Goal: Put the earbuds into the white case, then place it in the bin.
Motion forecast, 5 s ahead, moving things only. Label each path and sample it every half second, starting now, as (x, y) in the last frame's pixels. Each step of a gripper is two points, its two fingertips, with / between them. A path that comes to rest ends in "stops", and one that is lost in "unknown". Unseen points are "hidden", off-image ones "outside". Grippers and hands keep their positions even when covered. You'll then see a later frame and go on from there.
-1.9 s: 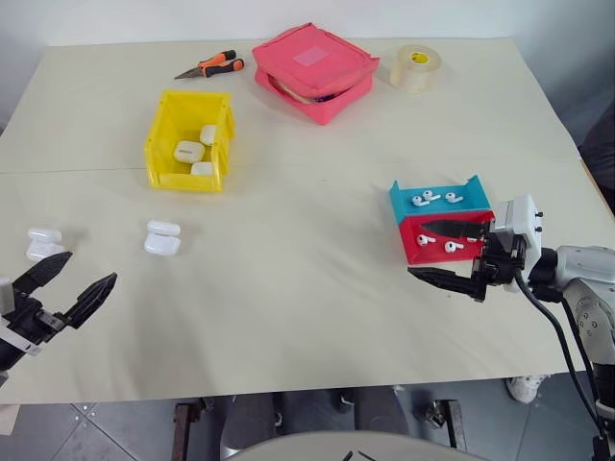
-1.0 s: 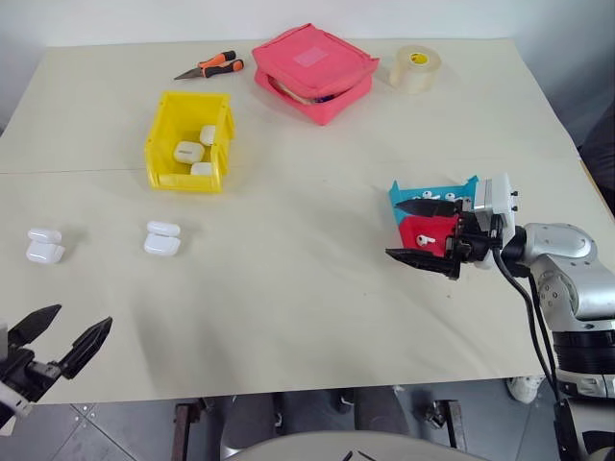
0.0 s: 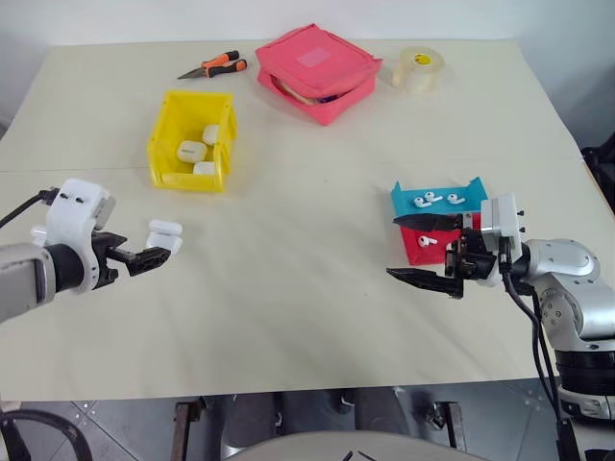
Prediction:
white earbud case: (165, 237) (163, 239) (166, 238) (169, 228) (163, 222) (158, 222) stops
left gripper: (128, 239)/(171, 252) (149, 222)/(185, 244) (156, 226)/(189, 249) (158, 229)/(183, 249) (155, 241)/(175, 258) (137, 250)/(164, 265) (102, 255)/(135, 265) (8, 261)/(39, 269) (23, 252)/(55, 261) (31, 243)/(63, 254) (37, 242)/(67, 255)

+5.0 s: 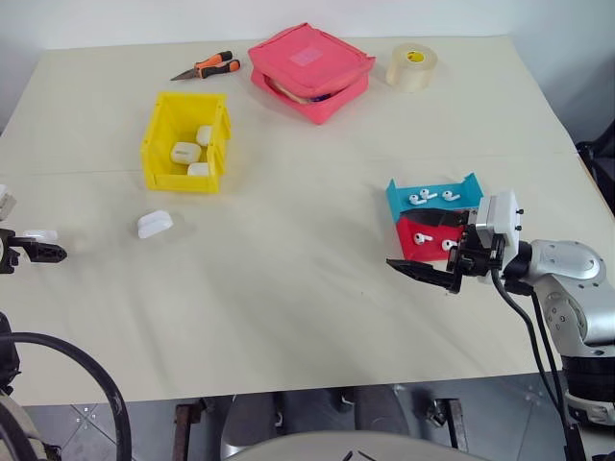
white earbud case: (41, 246) (47, 249) (160, 183) (292, 162) (342, 180) (380, 209) (380, 256) (374, 268) (372, 257) (371, 261) (371, 270)
left gripper: (37, 242)/(67, 255) (43, 245)/(70, 256) (151, 178)/(179, 204) (281, 151)/(305, 189) (333, 166)/(351, 208) (372, 192)/(387, 238) (373, 237)/(388, 282) (367, 249)/(383, 294) (364, 238)/(382, 283) (363, 243)/(381, 288) (363, 251)/(381, 297)
right gripper: (399, 212)/(386, 260) (399, 214)/(386, 261) (418, 216)/(401, 264) (437, 220)/(414, 264) (450, 223)/(421, 261) (468, 215)/(435, 253) (483, 235)/(456, 267) (481, 253)/(463, 277) (478, 247)/(461, 270) (463, 239)/(451, 261) (457, 234)/(451, 257)

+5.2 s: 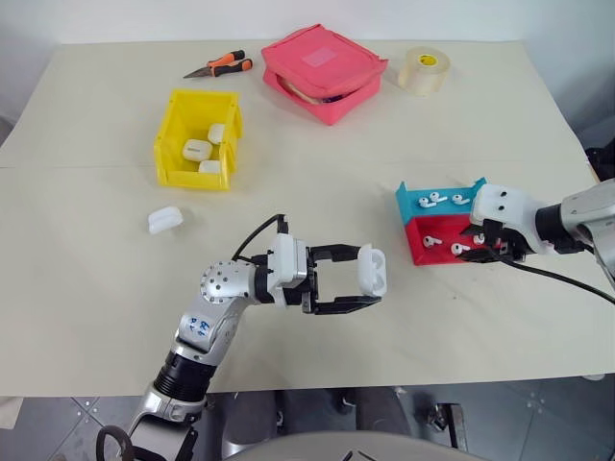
white earbud case: (372, 271) (371, 271) (372, 271) (374, 269) (377, 266) (376, 262) (370, 256) (370, 254) (370, 257) (371, 250) (369, 230)
white earbud: (459, 249) (459, 249) (459, 248) (449, 243) (409, 236) (391, 225) (389, 221) (375, 231) (376, 240) (381, 239) (376, 219)
left gripper: (364, 253)/(381, 299) (363, 253)/(381, 299) (364, 252)/(382, 298) (366, 250)/(383, 297) (370, 247)/(385, 295) (370, 243)/(384, 291) (363, 238)/(379, 284) (362, 238)/(381, 283) (363, 242)/(380, 286) (366, 233)/(376, 278) (361, 217)/(377, 261)
right gripper: (459, 232)/(455, 256) (455, 233)/(452, 256) (453, 235)/(451, 256) (442, 237)/(441, 247) (405, 229)/(400, 241) (387, 217)/(382, 230) (386, 212)/(379, 226) (374, 220)/(366, 235) (376, 231)/(369, 245) (384, 239)/(380, 249) (394, 233)/(391, 243)

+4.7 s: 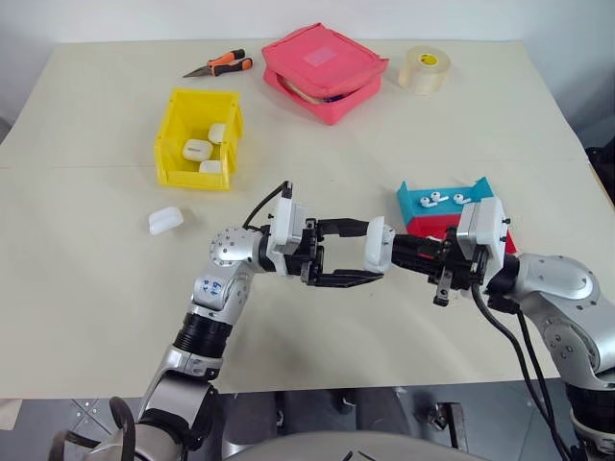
white earbud case: (380, 246) (361, 220) (348, 223) (335, 219) (331, 214) (332, 215) (335, 222) stops
white earbud case: (165, 220) (165, 220) (167, 220) (167, 220) (167, 220) (167, 220) (165, 221) (160, 223) (155, 226) stops
white earbud: (389, 233) (368, 209) (354, 212) (340, 209) stops
white earbud: (428, 203) (428, 203) (428, 203) (429, 203) (429, 203) (428, 202) (428, 202) (425, 200) (421, 200) (418, 200) (417, 192)
left gripper: (373, 228)/(383, 276) (353, 209)/(373, 251) (339, 214)/(360, 253) (326, 211)/(347, 249) (322, 207)/(344, 243) (324, 207)/(346, 243) stops
right gripper: (386, 238)/(383, 251) (399, 230)/(396, 237) (421, 210)/(407, 228) (470, 218)/(450, 241) (514, 226)/(484, 256) (506, 208)/(475, 241) (459, 189)/(444, 214) (431, 183)/(422, 202) (423, 187)/(416, 205) (417, 189)/(412, 206) (413, 183)/(409, 196)

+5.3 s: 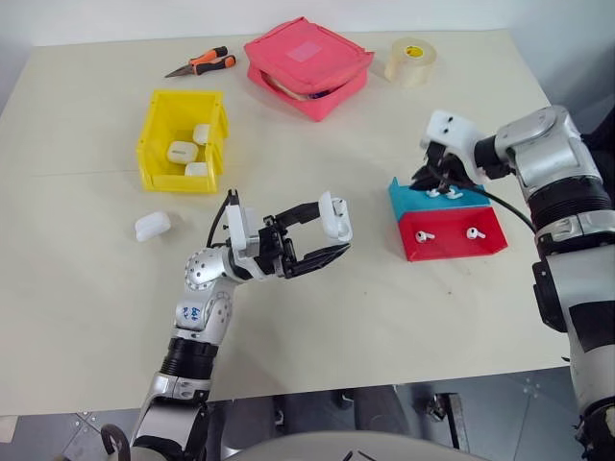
white earbud case: (335, 218) (336, 210) (342, 206) (347, 209) (349, 209) (348, 209) (345, 208) (347, 211) (322, 189) (264, 146) (206, 103)
white earbud case: (153, 227) (159, 223) (161, 222) stops
white earbud: (339, 206) (340, 200) (348, 195) (354, 198) (357, 200) (356, 199) (352, 199) (354, 202) hidden hidden hidden
white earbud: (416, 183) (390, 165) (366, 183) (355, 199) (358, 214) (358, 217) (354, 218) (354, 220) hidden hidden hidden
left gripper: (326, 209)/(350, 245) (326, 201)/(349, 237) (334, 196)/(353, 234) (340, 199)/(360, 238) (342, 201)/(362, 239) (340, 201)/(360, 238) (337, 199)/(356, 237) (340, 198)/(353, 236) (313, 179)/(330, 211) (251, 142)/(277, 163) (188, 105)/(225, 115)
right gripper: (412, 178)/(409, 187) (388, 160)/(383, 170) (366, 176)/(359, 187) (356, 191)/(348, 202) (358, 205)/(351, 218) (360, 210)/(353, 225) (366, 209)/(359, 225) (397, 196)/(394, 205) (404, 178)/(396, 192) (443, 184)/(427, 209) (481, 190)/(458, 226)

